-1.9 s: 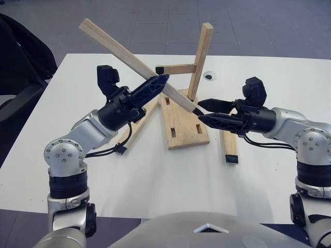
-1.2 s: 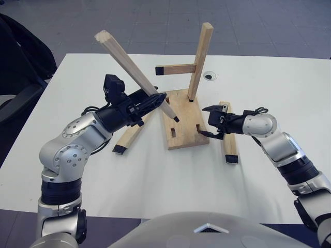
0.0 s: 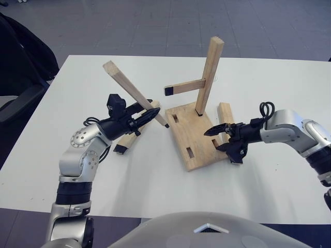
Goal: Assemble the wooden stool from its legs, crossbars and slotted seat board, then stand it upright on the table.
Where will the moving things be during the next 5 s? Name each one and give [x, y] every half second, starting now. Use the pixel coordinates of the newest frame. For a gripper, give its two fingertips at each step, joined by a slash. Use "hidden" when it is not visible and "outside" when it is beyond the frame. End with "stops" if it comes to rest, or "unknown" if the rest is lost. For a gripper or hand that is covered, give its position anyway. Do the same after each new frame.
wooden stool leg: [208, 75] [208, 75] [208, 74] [207, 72] [209, 72] [205, 75] [200, 76] [200, 76] [201, 75] stops
wooden stool leg: [137, 94] [140, 86] [144, 89] [149, 92] [149, 95] [151, 95] [149, 95] [151, 94] [153, 91] [155, 90] [156, 89]
short wooden crossbar with black ends: [185, 87] [185, 87] [185, 87] [184, 86] [186, 85] [181, 89] [178, 90] [177, 90] [179, 89] stops
left gripper: [153, 100]/[160, 109] [157, 89]/[165, 98] [160, 93]/[167, 101] [163, 96]/[170, 104] [164, 98]/[170, 107] [165, 101]/[171, 111] [163, 101]/[169, 111] [164, 101]/[169, 110] [165, 99]/[171, 108] [166, 97]/[172, 107] [167, 96]/[173, 106]
right gripper: [216, 148]/[204, 134] [218, 147]/[206, 135] [217, 140]/[207, 125] [216, 133]/[207, 115] [211, 126]/[204, 107] [211, 128]/[204, 108] [211, 128]/[204, 109] [211, 127]/[204, 108] [177, 83]/[179, 60] [166, 77]/[168, 54] [161, 77]/[161, 56]

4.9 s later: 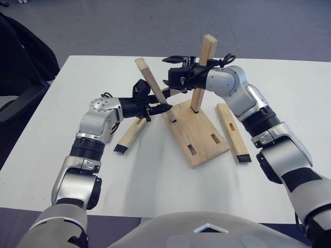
left gripper: [167, 97]/[173, 106] [168, 96]/[173, 105] [168, 96]/[173, 106] [168, 97]/[174, 106] [169, 97]/[175, 106] [170, 97]/[175, 106] [170, 97]/[175, 106] [168, 97]/[174, 107] [165, 97]/[171, 108] [165, 102]/[171, 111] [166, 117]/[174, 127]
right gripper: [163, 81]/[162, 60] [157, 62]/[159, 37] [159, 53]/[165, 26] [163, 91]/[167, 70] outside outside outside [226, 77]/[230, 74] [207, 83]/[211, 78] [219, 100]/[221, 96] [223, 86]/[226, 83]

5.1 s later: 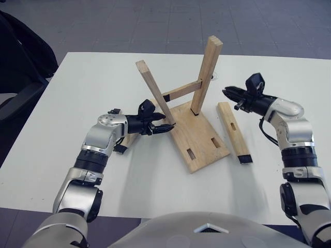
slotted wooden seat board: [194, 136] [194, 136] [188, 135] stops
wooden stool leg: [205, 75] [204, 75] [215, 80] [215, 80] [216, 81] stops
wooden stool leg: [156, 92] [155, 92] [160, 83] stops
short wooden crossbar with black ends: [182, 91] [182, 91] [187, 89] stops
left gripper: [166, 117]/[174, 126] [155, 126]/[165, 137] [153, 117]/[167, 123] [154, 52]/[168, 55] [152, 0]/[166, 0] [151, 3]/[164, 4] [152, 19]/[165, 20] [132, 77]/[144, 79] [108, 116]/[120, 117] [98, 134]/[111, 135] [102, 136]/[111, 135]
right gripper: [222, 91]/[225, 88] [216, 125]/[218, 121] [209, 142]/[209, 138] [208, 136]/[210, 132] [208, 131]/[210, 128] [208, 131]/[210, 128] [210, 128]/[214, 124] [224, 110]/[235, 106] [228, 103]/[243, 98] stops

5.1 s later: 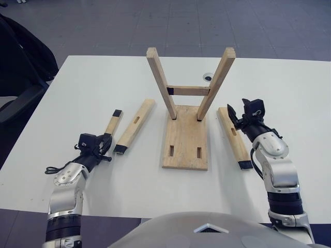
wooden stool leg: [235, 137] [235, 137] [235, 137] [235, 137] [235, 137] [235, 137] [235, 137] [235, 137] [239, 141] [247, 138] [252, 135]
short wooden crossbar with black ends: [112, 126] [121, 89] [143, 91] [168, 103] [171, 102] [199, 104] [244, 114] [249, 115] [247, 120] [256, 119] [262, 117]
left gripper: [103, 135]/[111, 135] [109, 107]/[121, 110] [128, 108]/[139, 114] [151, 117]/[160, 125] [152, 116]/[165, 126] [149, 122]/[162, 134] [142, 120]/[155, 130] [142, 116]/[156, 125] [142, 115]/[156, 124] stops
right gripper: [227, 104]/[242, 99] [215, 118]/[222, 117] [191, 105]/[197, 105] [165, 85]/[170, 85] [166, 87]/[171, 87] [193, 94]/[198, 93] [239, 105]/[245, 105] [244, 106]/[251, 106] [242, 112]/[250, 111] [251, 110]/[259, 110] [258, 107]/[267, 106]

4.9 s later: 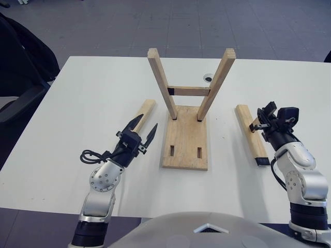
wooden stool leg: [252, 135] [252, 135] [252, 135] [252, 135] [252, 135] [252, 135] [252, 135] [251, 135] [257, 124] [263, 110] [267, 103]
short wooden crossbar with black ends: [263, 117] [262, 116] [260, 116] [260, 116] [261, 115] [262, 114] [262, 114] [259, 114] [262, 100] [265, 82] [266, 73]
left gripper: [143, 114]/[158, 123] [144, 114]/[158, 123] [143, 115]/[158, 124] [144, 116]/[158, 124] [144, 116]/[158, 125] [144, 118]/[158, 127] [143, 121]/[157, 129] [142, 123]/[155, 131] [141, 123]/[155, 131] [141, 122]/[154, 130] [138, 119]/[152, 126]
right gripper: [258, 109]/[265, 108] [257, 100]/[271, 99] [273, 42]/[296, 44] [266, 52]/[287, 54] [259, 60]/[279, 61] [259, 45]/[280, 47] [283, 64]/[305, 64] [265, 125]/[286, 123] [261, 130]/[281, 129] [264, 119]/[283, 119] [266, 111]/[284, 111]

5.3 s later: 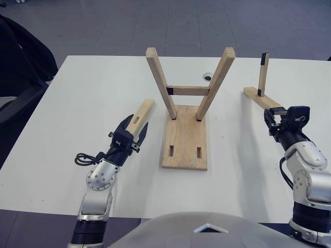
wooden stool leg: [267, 104] [263, 111] [258, 118] [258, 120] [258, 120] [265, 98] [259, 23] [194, 19] [153, 36] [131, 49] [129, 55]
short wooden crossbar with black ends: [263, 74] [263, 82] [265, 96] [266, 99] [266, 99] [278, 75] [313, 3] hidden hidden [172, 7] [173, 14]
left gripper: [133, 114]/[148, 122] [134, 117]/[148, 125] [136, 118]/[150, 125] [137, 118]/[151, 126] [138, 119]/[152, 126] [129, 112]/[144, 119] [118, 76]/[132, 79] [147, 53]/[155, 53] [163, 58]/[165, 55] [175, 68]/[172, 62] [176, 73]/[173, 71]
right gripper: [265, 110]/[284, 109] [263, 120]/[281, 120] [256, 134]/[273, 134] [253, 131]/[272, 131] [253, 129]/[271, 128] [260, 112]/[277, 112] [250, 47]/[272, 46] [198, 48]/[217, 41] [178, 79]/[193, 68] [172, 100]/[184, 86] [172, 106]/[184, 91]

